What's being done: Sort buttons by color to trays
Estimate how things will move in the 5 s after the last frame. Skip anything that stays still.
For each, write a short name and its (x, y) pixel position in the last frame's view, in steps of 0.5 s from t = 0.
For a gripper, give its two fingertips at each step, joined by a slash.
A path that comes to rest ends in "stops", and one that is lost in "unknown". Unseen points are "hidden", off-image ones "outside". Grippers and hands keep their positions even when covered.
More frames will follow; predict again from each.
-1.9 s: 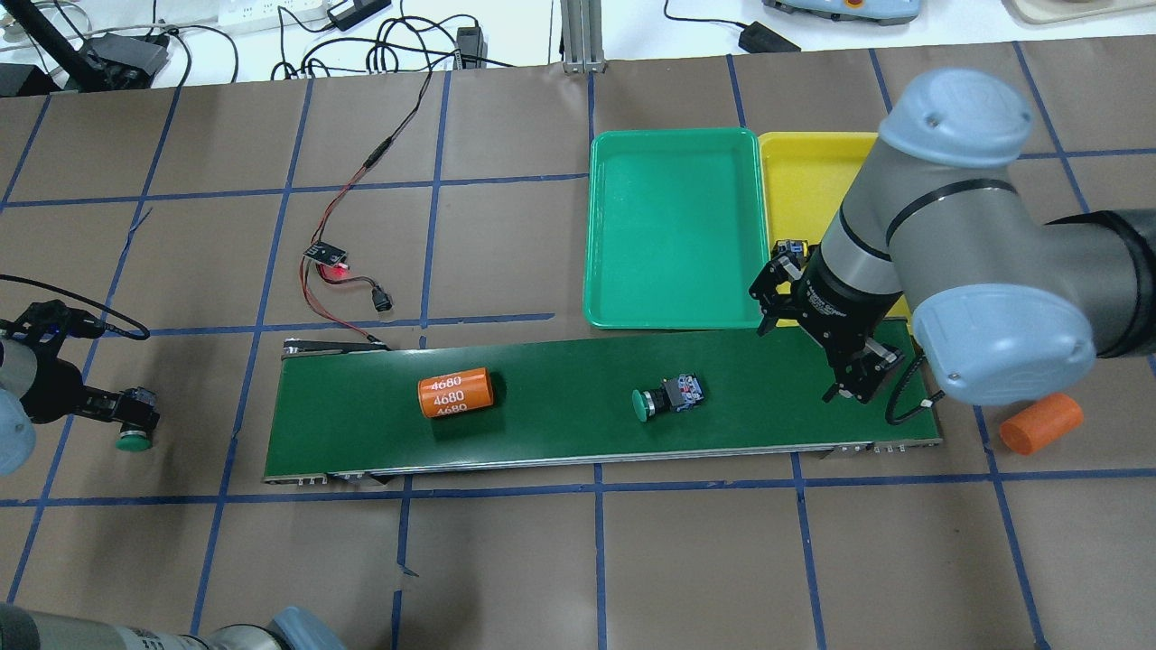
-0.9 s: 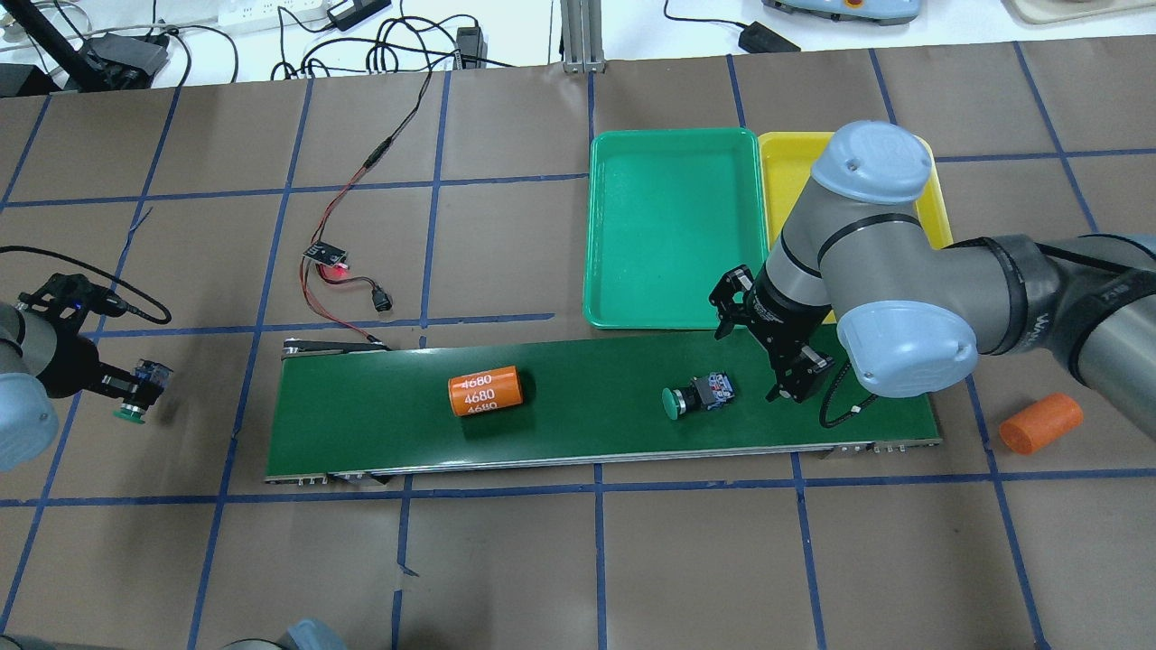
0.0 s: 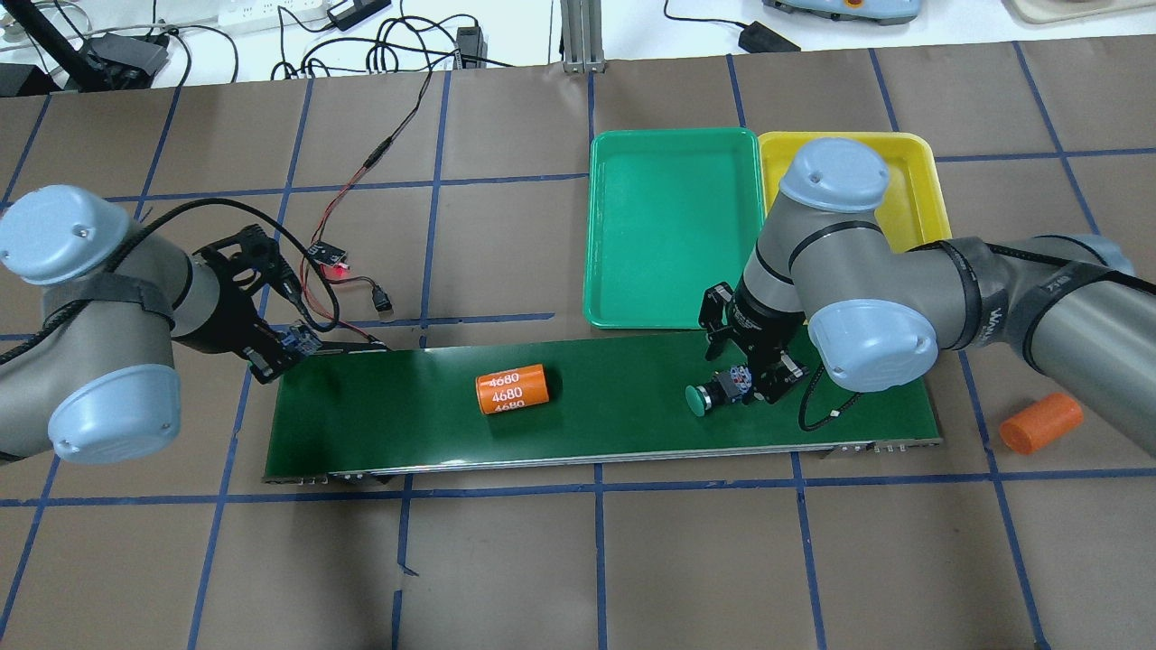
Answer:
green push button: (719, 390) (717, 357) (714, 262) (705, 236) (699, 249) (692, 256) stops
green push button: (291, 345) (378, 371) (413, 406) (427, 407) (442, 407) (457, 406) (472, 405) (486, 403) (502, 403) (517, 402) (531, 401)
orange cylinder marked 4680: (511, 388) (527, 388) (542, 386) (559, 386) (576, 385) (591, 384) (607, 383) (622, 382) (636, 381) (651, 380) (666, 379)
robot's left gripper: (281, 346)/(293, 363) (371, 364)/(376, 387) (403, 386)/(406, 419) (388, 338)/(397, 407) (351, 285)/(366, 355) (297, 236)/(350, 287) (266, 196)/(347, 216) (221, 189)/(314, 195) stops
robot's right gripper: (711, 353)/(750, 401) (720, 341)/(740, 364) (716, 245)/(736, 269) (708, 219)/(727, 238) (706, 229)/(725, 247) (703, 217)/(732, 246) (704, 177)/(737, 213) (724, 183)/(765, 224) (784, 208)/(861, 265) (769, 274)/(840, 331) (749, 288)/(817, 346)

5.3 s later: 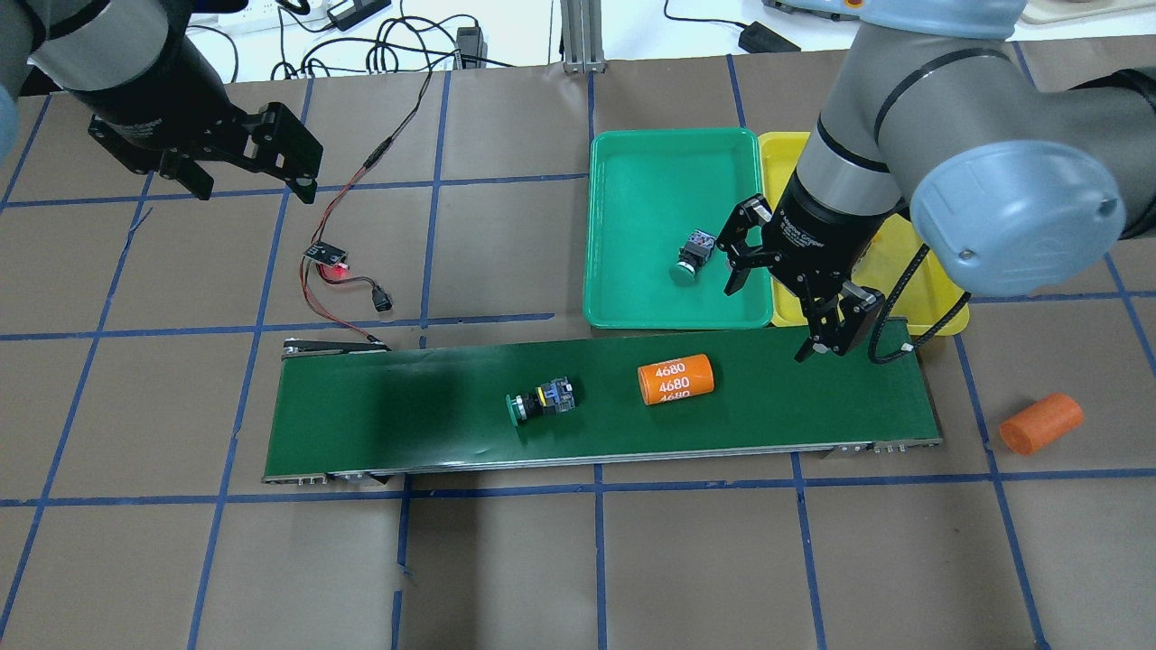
green push button: (540, 401) (556, 399) (571, 399) (585, 397) (599, 393) (613, 377) (626, 360) (646, 261) (653, 218) stops
orange cylinder marked 4680: (676, 379) (690, 377) (707, 377) (722, 376) (737, 375) (750, 375) (763, 374) (778, 373) (793, 371) (810, 370) (824, 368)
robot's right gripper: (734, 294)/(797, 355) (720, 313)/(779, 374) (677, 331)/(729, 393) (636, 342)/(677, 403) (620, 349)/(656, 408) (617, 364)/(647, 412) (637, 349)/(651, 370) (666, 224)/(681, 242) (653, 184)/(674, 208) (648, 175)/(704, 215) (679, 203)/(762, 219)

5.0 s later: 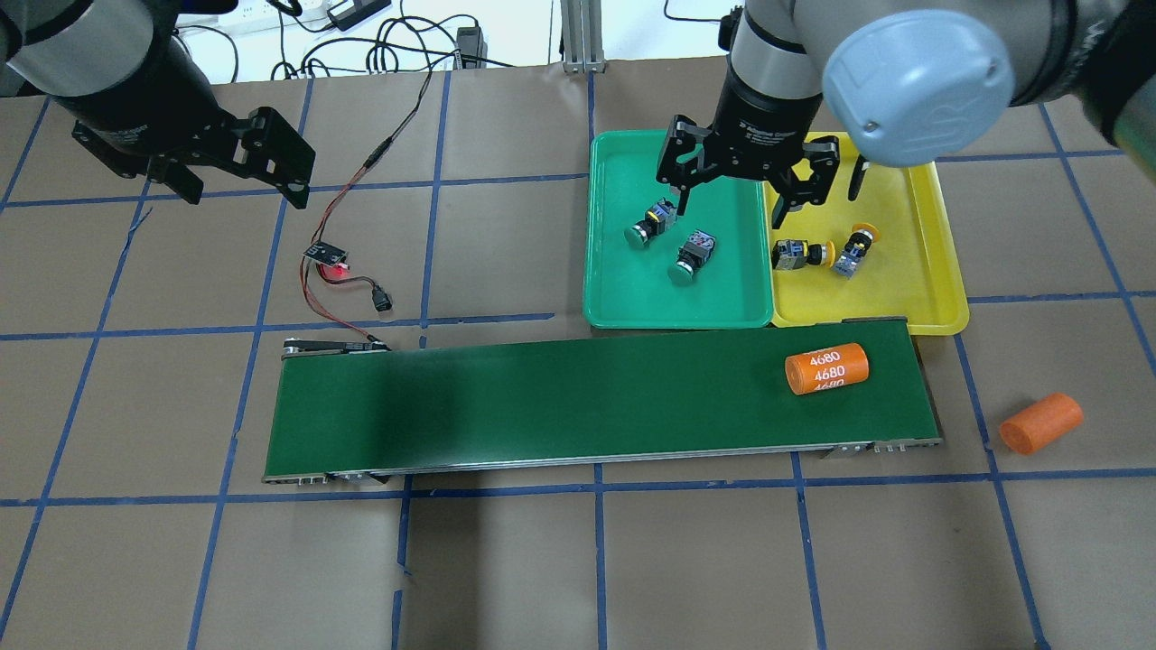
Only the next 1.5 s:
orange cylinder marked 4680: (825, 368) (841, 367) (858, 367) (873, 365)
robot's right gripper: (684, 208)/(770, 222) (778, 232)/(874, 236) (836, 244)/(935, 244) (836, 243)/(936, 243)

